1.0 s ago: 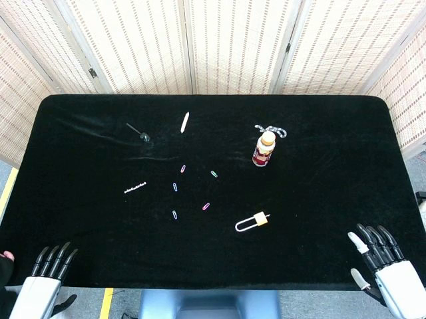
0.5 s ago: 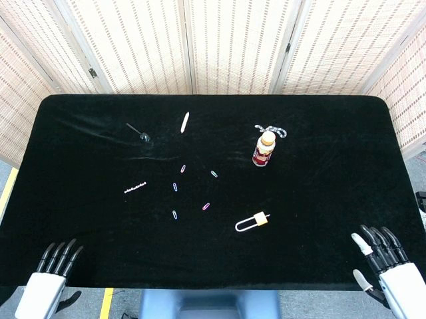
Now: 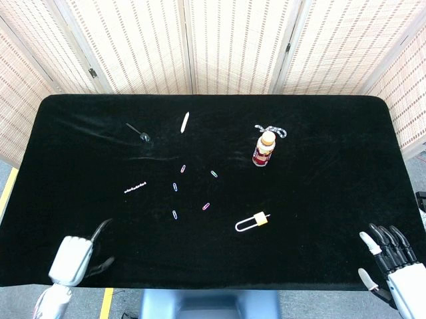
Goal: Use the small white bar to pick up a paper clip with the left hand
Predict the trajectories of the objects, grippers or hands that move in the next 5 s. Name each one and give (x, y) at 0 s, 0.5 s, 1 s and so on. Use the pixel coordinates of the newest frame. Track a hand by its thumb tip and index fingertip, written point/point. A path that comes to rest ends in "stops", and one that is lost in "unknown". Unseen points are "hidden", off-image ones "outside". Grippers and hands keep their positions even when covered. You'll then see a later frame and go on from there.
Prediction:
small white beaded bar: (135, 187) (135, 187) (135, 187) (135, 187) (135, 190) (136, 194) (153, 210) (169, 220) (166, 214) (165, 216) (157, 209)
paper clip: (174, 215) (174, 215) (174, 215) (174, 215) (174, 215) (174, 215) (174, 215) (174, 215) (174, 215) (175, 217) (165, 204)
left robot hand: (113, 259)/(111, 219) (144, 217)/(138, 197) (143, 197)/(136, 177) (141, 193)/(137, 177) (139, 193)/(134, 183) (139, 196)/(134, 188) (156, 212)/(151, 204) (171, 223)/(168, 214) (168, 217)/(165, 210) (167, 220)/(163, 213) (158, 213)/(156, 205)
right robot hand: (360, 269)/(361, 233) (371, 268)/(378, 231) (381, 263)/(393, 225) (380, 259)/(392, 220) (379, 258)/(390, 219) (376, 259)/(386, 220) (378, 262)/(388, 224) (380, 266)/(392, 227) (380, 265)/(390, 226) (378, 267)/(388, 229) (376, 266)/(385, 228)

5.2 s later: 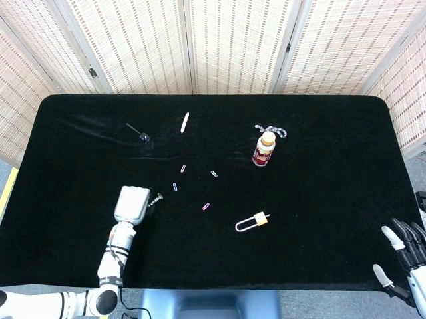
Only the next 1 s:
small white beaded bar: (152, 203) (135, 192) (131, 196)
paper clip: (160, 196) (143, 184) (141, 192)
left robot hand: (154, 207)/(151, 199) (137, 196)/(134, 187) (131, 201)/(128, 171)

